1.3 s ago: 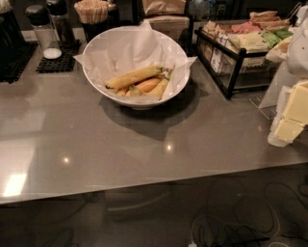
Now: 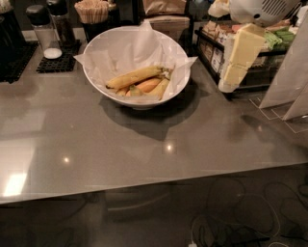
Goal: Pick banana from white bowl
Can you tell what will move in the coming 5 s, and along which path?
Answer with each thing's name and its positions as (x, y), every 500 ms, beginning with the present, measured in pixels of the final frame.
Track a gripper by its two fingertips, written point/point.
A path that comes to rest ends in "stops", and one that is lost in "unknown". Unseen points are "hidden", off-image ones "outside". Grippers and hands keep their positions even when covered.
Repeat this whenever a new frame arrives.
robot gripper: (225, 89)/(210, 13) (217, 81)/(200, 8) (190, 69)/(168, 4) (162, 59)/(138, 1) (158, 62)/(135, 5) (152, 69)/(128, 14) (148, 70)/(124, 17) (148, 74)/(127, 22) (146, 78)/(128, 28) (145, 81)/(128, 33) (143, 84)/(128, 40)

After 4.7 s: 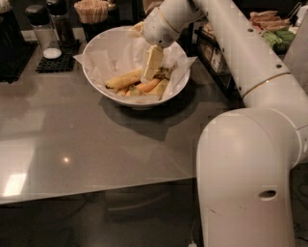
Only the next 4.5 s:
yellow banana: (137, 76) (137, 76) (137, 76) (135, 76) (132, 74) (132, 75) (133, 75) (136, 69) (141, 70) (143, 81)
robot gripper: (144, 82)/(128, 34) (143, 85)/(128, 43) (141, 89)/(128, 52) (139, 90)/(128, 60) (135, 88)/(129, 66) (133, 87)/(129, 68) (133, 84)/(130, 67) (134, 77)/(133, 61) (138, 79)/(137, 61) (139, 89)/(138, 71)

